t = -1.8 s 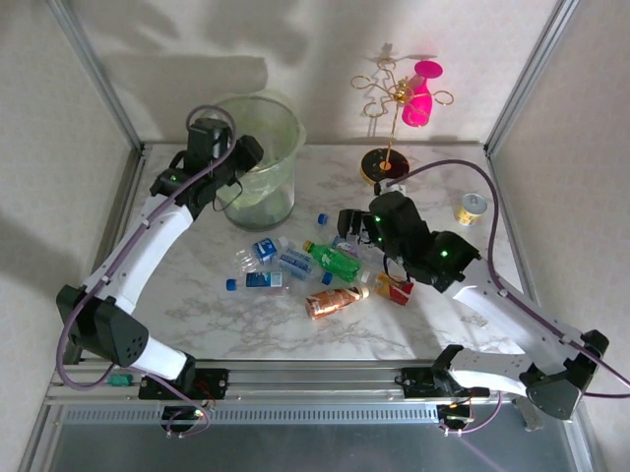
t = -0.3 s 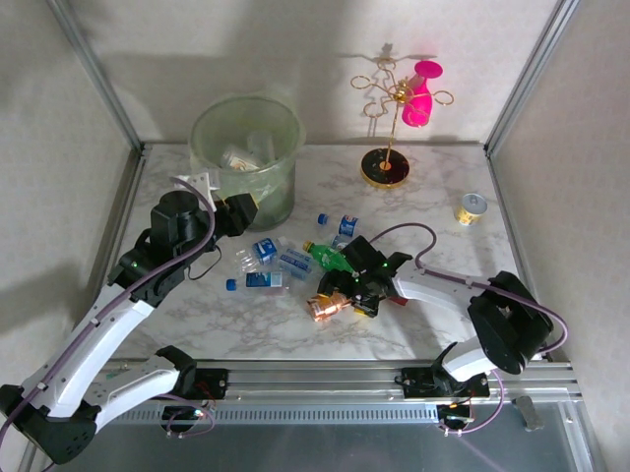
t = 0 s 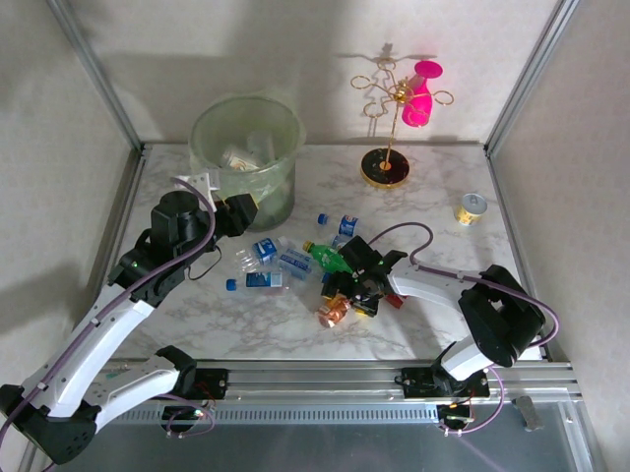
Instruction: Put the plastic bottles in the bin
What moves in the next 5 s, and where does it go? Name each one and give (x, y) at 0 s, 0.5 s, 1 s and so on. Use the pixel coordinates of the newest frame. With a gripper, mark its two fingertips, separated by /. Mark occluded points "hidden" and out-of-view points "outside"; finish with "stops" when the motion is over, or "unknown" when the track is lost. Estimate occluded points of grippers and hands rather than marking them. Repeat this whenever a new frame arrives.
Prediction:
brown coffee bottle: (341, 304) (349, 309) (351, 311) (347, 275) (344, 232) (346, 218) (343, 216) (337, 208) (308, 169) (261, 117) hidden
robot's left gripper: (237, 200)/(252, 196) (240, 200)/(254, 197) (249, 204)/(263, 201) (278, 206)/(298, 207) (308, 213)/(333, 221) (324, 229)/(341, 243) (336, 233)/(345, 244) (340, 234)/(346, 241) (299, 178)/(311, 177) (258, 134)/(272, 125) (261, 141)/(274, 131)
robot's right gripper: (328, 297)/(355, 309) (341, 299)/(359, 307) (346, 302)/(361, 307) (340, 261)/(353, 265) (336, 220)/(348, 221) (338, 210)/(350, 210) (336, 210)/(346, 209) (332, 210)/(350, 208) (365, 200)/(394, 204) (363, 202)/(396, 206) (360, 207)/(393, 212)

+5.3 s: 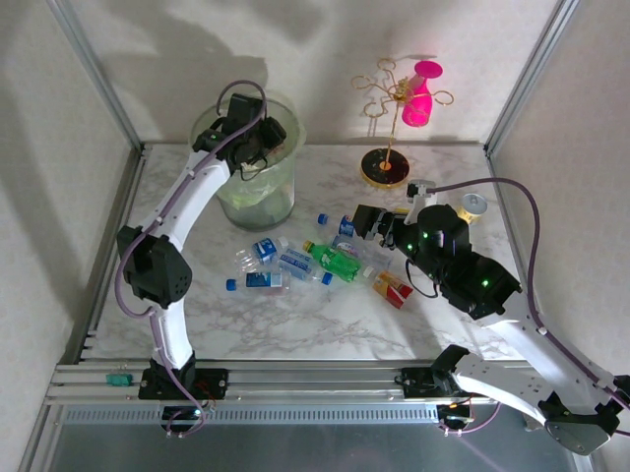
bottle with red and gold label: (388, 288) (388, 288) (388, 288) (387, 288) (381, 289) (375, 290) (372, 287) (358, 273) (340, 254) (335, 244) (330, 234)
robot's left gripper: (262, 147)/(278, 134) (258, 144)/(280, 124) (231, 145)/(258, 127) (246, 196)/(274, 190) (245, 200)/(273, 195) (249, 202)/(277, 198) (250, 202)/(278, 198) (260, 200)/(285, 195) (309, 212)/(326, 213) (332, 221)/(339, 222) (328, 207)/(334, 208)
robot's right gripper: (360, 208)/(393, 211) (364, 209)/(398, 213) (351, 223)/(388, 226) (356, 251)/(391, 252) (369, 271)/(401, 278) (360, 284)/(390, 288) (368, 291)/(387, 293) (352, 267)/(368, 266) (327, 261)/(340, 255) (325, 256)/(338, 249) (320, 257)/(346, 243)

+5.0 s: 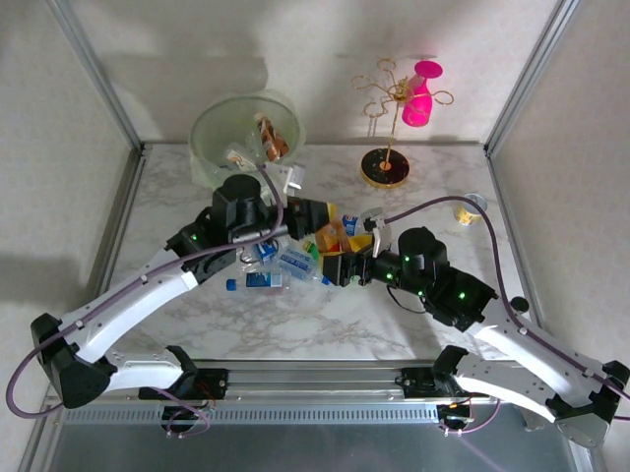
bottle with red and gold label: (330, 234) (283, 172) (239, 114) hidden (248, 147) hidden (250, 134) stops
robot's left gripper: (328, 206)/(333, 207) (256, 125)/(263, 123) (216, 98)/(225, 93) (217, 120)/(225, 116) (222, 121)/(250, 109) (227, 122)/(257, 110) (230, 128)/(258, 117) (213, 139)/(240, 130) (196, 214)/(216, 194) (176, 226)/(194, 201) (173, 225)/(192, 201)
robot's right gripper: (320, 257)/(346, 243) (332, 253)/(358, 238) (335, 255)/(363, 241) (337, 255)/(367, 243) (336, 256)/(365, 244) (336, 255)/(366, 243) (339, 253)/(370, 243) (328, 252)/(359, 244) (289, 276)/(315, 259) (248, 290)/(271, 266) (238, 295)/(260, 270)

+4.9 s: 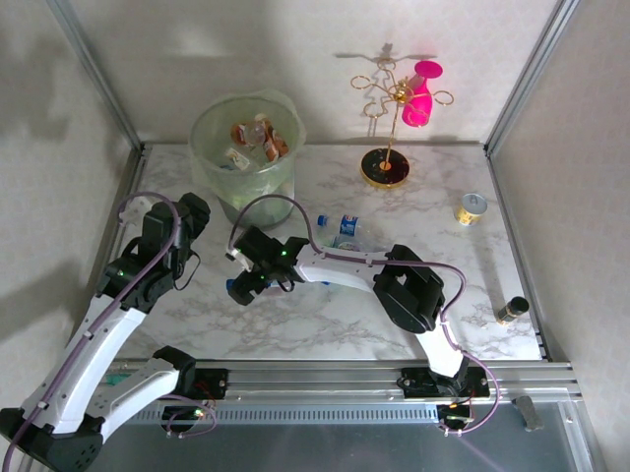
clear bottle with blue cap and dark blue label: (260, 282) (259, 288) (258, 286) (256, 258) (268, 231) (280, 213) (284, 207) (271, 189) (254, 168) (237, 146) (233, 147)
robot's left gripper: (173, 225)/(192, 201) (174, 227)/(193, 203) (173, 227)/(194, 204) (192, 199)/(215, 185) (235, 193)/(258, 186) (276, 201)/(294, 199) (289, 202)/(301, 203) (247, 147)/(261, 140) (208, 109)/(224, 96) (222, 137)/(235, 124) (214, 143)/(235, 121)
robot's right gripper: (238, 293)/(260, 268) (249, 305)/(271, 280) (263, 309)/(274, 295) (258, 288)/(270, 274) (260, 251)/(275, 240) (273, 232)/(290, 222) (269, 236)/(302, 218) (294, 234)/(330, 218) (305, 238)/(341, 223) stops

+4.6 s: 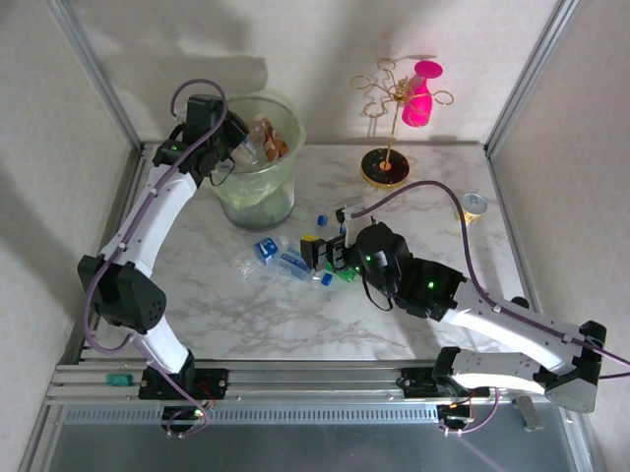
bottle with red and gold label: (250, 134) (246, 137) (242, 141) (239, 144) (239, 144) (239, 144) (239, 144) (239, 144) (239, 144) (239, 144) hidden
clear bottle with blue cap and dark blue label: (233, 142) (233, 148) (232, 155) (231, 160) stops
clear bottle with blue cap and light blue label: (300, 266) (300, 266) (300, 266) (300, 267) (300, 267) (296, 271) (292, 270) (293, 259) (301, 238) (304, 233) (293, 212)
robot's left gripper: (222, 141)/(237, 126) (210, 141)/(230, 119) (207, 156)/(227, 137) (207, 199)/(230, 187) (217, 204)/(240, 196) (221, 204)/(243, 197) (223, 206)/(245, 199) (225, 206)/(247, 198) (255, 218)/(278, 209) (279, 222)/(298, 217) (286, 221)/(299, 218)
robot's right gripper: (305, 237)/(342, 222) (303, 239)/(340, 224) (303, 241)/(338, 227) (301, 252)/(328, 242) (287, 263)/(313, 250) (281, 274)/(305, 260) (291, 283)/(309, 271) (287, 266)/(302, 256) (288, 247)/(304, 237) (291, 247)/(307, 238) (292, 248)/(309, 238)

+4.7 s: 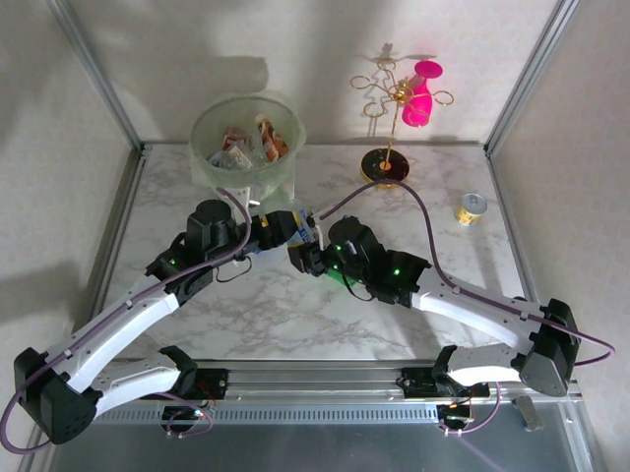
clear bottle with blue cap and light blue label: (305, 233) (285, 198) (264, 162) (244, 127) (245, 135) (244, 142) (245, 149) stops
robot's left gripper: (284, 221)/(299, 217) (287, 221)/(300, 219) (256, 170)/(269, 165) (222, 121)/(235, 111) (225, 122)/(237, 110) (223, 139)/(235, 127) (221, 146)/(242, 126) (212, 141)/(233, 119) (211, 180)/(234, 162) (250, 220)/(272, 216) (251, 221)/(274, 220)
robot's right gripper: (291, 248)/(308, 238) (287, 251)/(314, 236) (292, 247)/(323, 231) (301, 246)/(333, 230) (301, 248)/(334, 231) (302, 249)/(335, 234) (303, 249)/(337, 234) (305, 249)/(339, 235) (312, 249)/(344, 238) (320, 260)/(352, 252) (319, 271)/(348, 263)

